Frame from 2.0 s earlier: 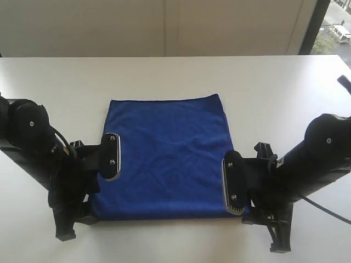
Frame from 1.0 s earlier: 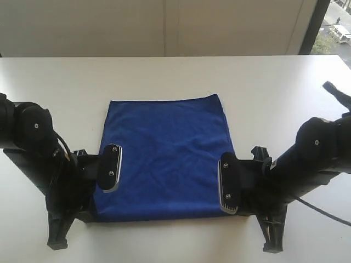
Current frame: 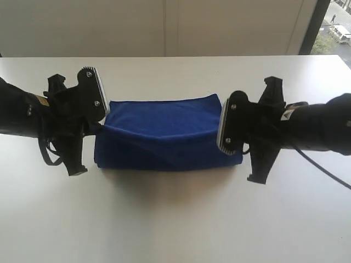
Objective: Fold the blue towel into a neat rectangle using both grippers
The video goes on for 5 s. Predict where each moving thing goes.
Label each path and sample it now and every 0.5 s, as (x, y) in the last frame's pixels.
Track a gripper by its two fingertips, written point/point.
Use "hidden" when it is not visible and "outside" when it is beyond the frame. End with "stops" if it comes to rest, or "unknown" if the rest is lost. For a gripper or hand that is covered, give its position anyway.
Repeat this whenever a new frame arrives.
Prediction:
blue towel: (166, 135) (162, 126) (162, 118) (162, 118) (162, 118) (162, 118) (163, 119) (167, 125) (170, 143) (179, 164) (180, 166)
robot's left gripper: (99, 127)/(99, 130) (97, 98)/(99, 100) (104, 90)/(105, 92) (106, 92)/(114, 102) (93, 73)/(118, 99) (117, 103)/(118, 104) (126, 114)/(128, 114) (129, 120)/(131, 120) (122, 143)/(124, 143) (133, 162)/(135, 162) (131, 168)/(133, 169)
robot's right gripper: (235, 130)/(235, 129) (219, 99)/(219, 98) (219, 91)/(219, 91) (216, 97)/(220, 88) (219, 79)/(234, 56) (207, 93)/(208, 93) (194, 117)/(194, 117) (201, 126)/(201, 126) (207, 141)/(207, 141) (218, 163)/(218, 163) (225, 171)/(225, 171)

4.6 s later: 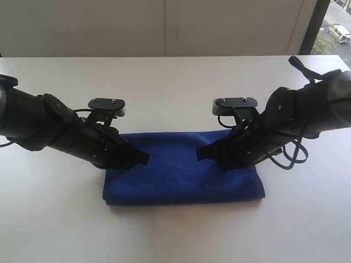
blue towel: (182, 168) (180, 165) (178, 162) stops
robot's left gripper: (133, 167)/(134, 167) (131, 168)/(133, 168) (127, 155)/(129, 155) (127, 149)/(129, 149) (99, 97)/(102, 96) (15, 107)/(18, 107) outside stops
robot's right gripper: (221, 167)/(222, 167) (225, 170)/(225, 170) (221, 163)/(221, 163) (218, 155)/(218, 155) (244, 109)/(245, 109) (293, 102)/(293, 102) outside outside outside outside outside

